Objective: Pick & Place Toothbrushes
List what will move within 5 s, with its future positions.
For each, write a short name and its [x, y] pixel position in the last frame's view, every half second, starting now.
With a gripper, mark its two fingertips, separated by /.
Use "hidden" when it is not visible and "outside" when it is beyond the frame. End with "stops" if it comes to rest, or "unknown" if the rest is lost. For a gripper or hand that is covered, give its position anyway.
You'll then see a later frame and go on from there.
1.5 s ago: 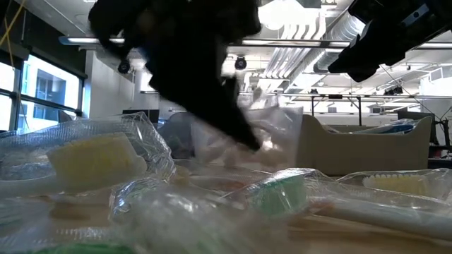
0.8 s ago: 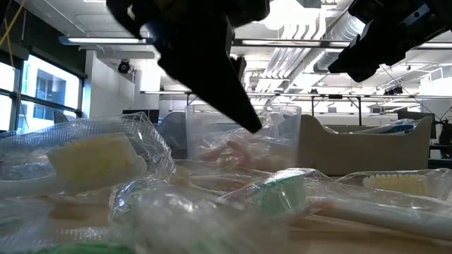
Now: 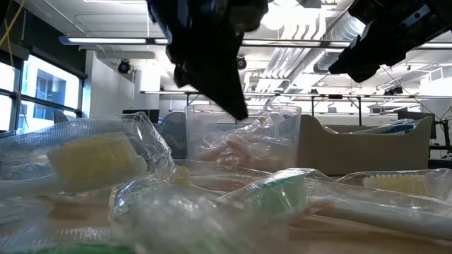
wrapped orange toothbrush: [300, 185] [300, 185] [300, 185] [300, 185] [300, 185] [299, 185] [297, 185] [301, 185] [304, 185] [303, 185] [284, 161]
robot's left gripper: [239, 121]/[239, 121] [245, 124]/[245, 124] [248, 124]/[248, 124] [265, 60]/[265, 60] [239, 60]/[238, 59] [240, 126]/[232, 123] [241, 171]/[235, 174] [239, 199]/[232, 206] [240, 197]/[234, 203] [240, 199]/[239, 200] [231, 174]/[229, 174]

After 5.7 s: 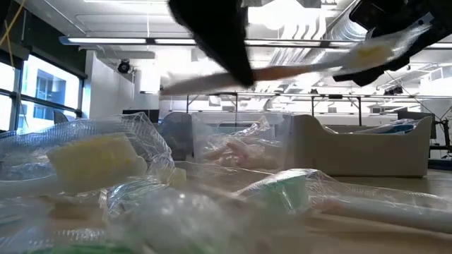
wrapped orange toothbrush: [275, 72] [266, 30] [246, 68] [242, 108] [235, 128] [233, 144] stops
robot's left gripper: [246, 83]/[245, 81] [252, 44]/[253, 42] [242, 73]/[244, 73] [238, 111]/[241, 111] [230, 127]/[235, 126] [231, 121]/[244, 120] [242, 90]/[246, 89] [251, 83]/[254, 82] [229, 53]/[230, 53] [196, 41]/[196, 40] [147, 58]/[147, 58]
robot's right gripper: [335, 78]/[335, 78] [335, 78]/[335, 78] [338, 79]/[338, 79] [339, 82]/[338, 82] [339, 82]/[338, 82] [338, 82]/[338, 82] [339, 83]/[339, 83] [339, 83]/[339, 83] [336, 77]/[335, 77] [327, 59]/[327, 60] [323, 49]/[323, 50]

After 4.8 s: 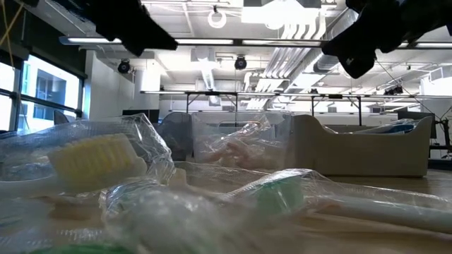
wrapped white toothbrush with yellow bristles: [71, 169] [71, 169] [71, 169] [71, 169] [71, 169] [71, 169] [71, 169] [79, 169] [57, 185] [28, 205] [28, 205]
robot's left gripper: [173, 46]/[173, 46] [99, 58]/[99, 58] [34, 73]/[34, 73] outside outside outside outside outside outside outside outside
robot's right gripper: [323, 49]/[323, 49] [321, 55]/[321, 55] [319, 54]/[319, 54] [315, 57]/[315, 57] stops

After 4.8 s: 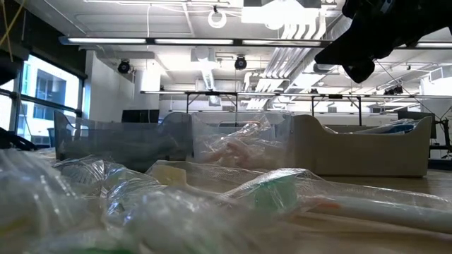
wrapped green toothbrush: hidden hidden [109, 37] [145, 75] [139, 111] [144, 123] [141, 133] [137, 141] [133, 147] stops
robot's left gripper: outside outside [104, 39]/[104, 39] [135, 79]/[135, 79] [129, 110]/[129, 110] [130, 129]/[130, 129] [132, 129]/[132, 131] [146, 111]/[148, 114] [173, 73]/[172, 71] [116, 65]/[111, 62] [60, 54]/[58, 53]

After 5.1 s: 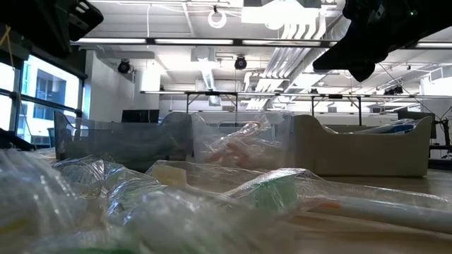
wrapped green toothbrush: [133, 147] [133, 147] [133, 147] [130, 147] [122, 148] [117, 148] [115, 149] stops
wrapped blue toothbrush: [39, 175] [39, 175] [39, 175] [38, 176] [35, 179] [40, 176] [51, 170] [62, 164] [111, 82] [194, 17] [233, 6]
robot's left gripper: [64, 55]/[62, 54] [50, 92]/[28, 90] [48, 119]/[25, 119] [47, 130]/[23, 129] [45, 145]/[19, 146] [27, 175]/outside [26, 175]/outside [21, 163]/[16, 164] [70, 87]/[67, 87] [187, 26]/[186, 26] [237, 5]/[237, 4]
robot's right gripper: [313, 66]/[313, 66] [313, 66]/[313, 66] [313, 66]/[313, 66] [314, 67]/[314, 67] [314, 69]/[314, 69] [315, 70]/[315, 70] [315, 70]/[315, 70] [315, 70]/[315, 70] [315, 70]/[315, 70] [312, 63]/[312, 63] [302, 23]/[302, 24]

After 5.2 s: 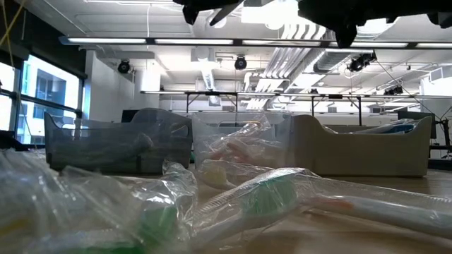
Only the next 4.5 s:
wrapped blue toothbrush: [237, 5] [241, 7] [242, 10] [241, 13] [251, 21] [269, 34] [287, 46] [314, 67] [345, 95] [349, 108]
robot's left gripper: [238, 2]/[238, 1] [241, 10]/[241, 9] [240, 13]/[240, 12] [238, 17]/[238, 16] [237, 19]/[238, 18] [237, 23]/[240, 14] [229, 3]/outside [223, 17]/[225, 7] stops
robot's right gripper: [298, 6]/[298, 12] outside/[270, 13] outside outside outside outside [267, 12]/[268, 13] [312, 75]/[313, 75] [334, 105]/[334, 105] [345, 117]/[346, 117]

